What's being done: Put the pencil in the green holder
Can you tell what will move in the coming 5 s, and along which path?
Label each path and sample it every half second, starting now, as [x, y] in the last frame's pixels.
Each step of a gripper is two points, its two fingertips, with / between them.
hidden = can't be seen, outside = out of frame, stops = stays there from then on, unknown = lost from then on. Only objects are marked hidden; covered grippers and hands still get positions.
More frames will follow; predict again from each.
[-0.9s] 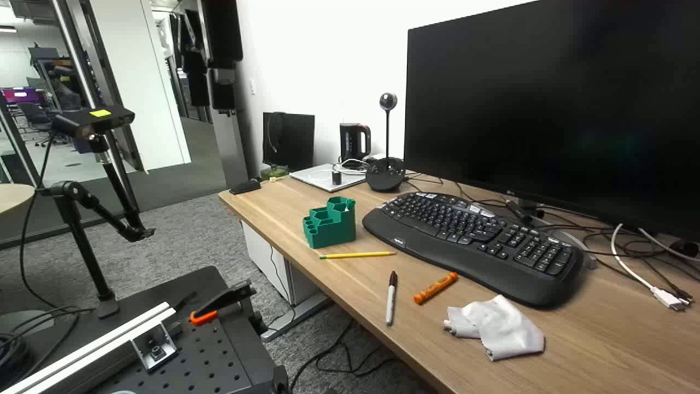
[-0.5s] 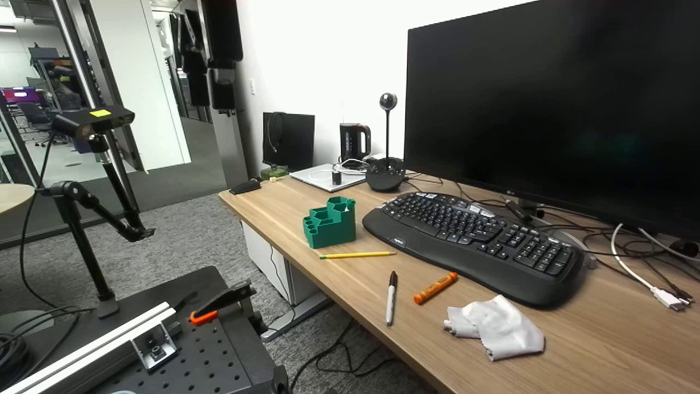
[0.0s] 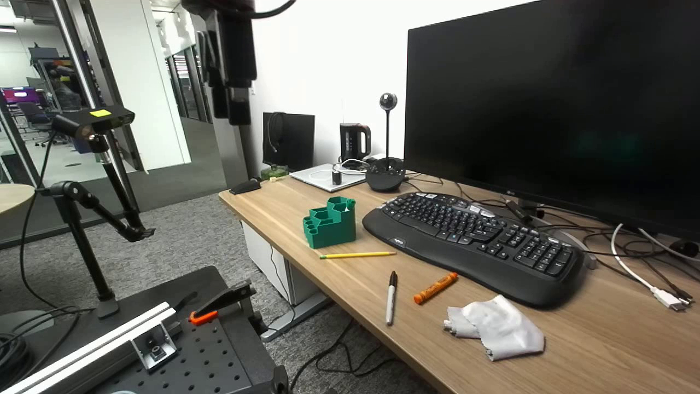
yellow pencil: [358, 255] [358, 255] [358, 255] [358, 255] [358, 255] [358, 255] [358, 255] [357, 256] [343, 248] [317, 210] [309, 169]
gripper: [242, 124]/[226, 119] [344, 168]/[331, 152] [366, 223]/[363, 202] [363, 244]/[363, 224] [363, 256]/[363, 237] [364, 266]/[364, 246] [365, 263]/[364, 250] [367, 262]/[367, 258] [362, 261]/[362, 258] [330, 222]/[329, 220] [317, 160]/[315, 157]

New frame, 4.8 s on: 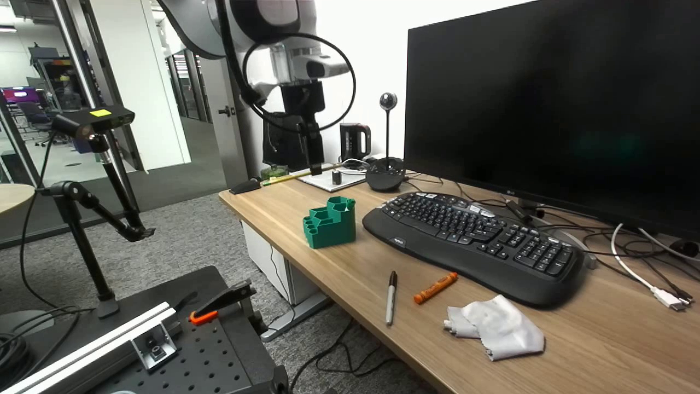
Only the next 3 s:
yellow pencil: [300, 174] [323, 162] [346, 150] [362, 147] [349, 180] [342, 195] [340, 197]
gripper: [319, 179]/[317, 176] [329, 152]/[326, 150] [371, 139]/[366, 138] [370, 134]/[365, 133] [349, 193]/[344, 192] [347, 201]/[338, 199] [339, 202]/[318, 197]

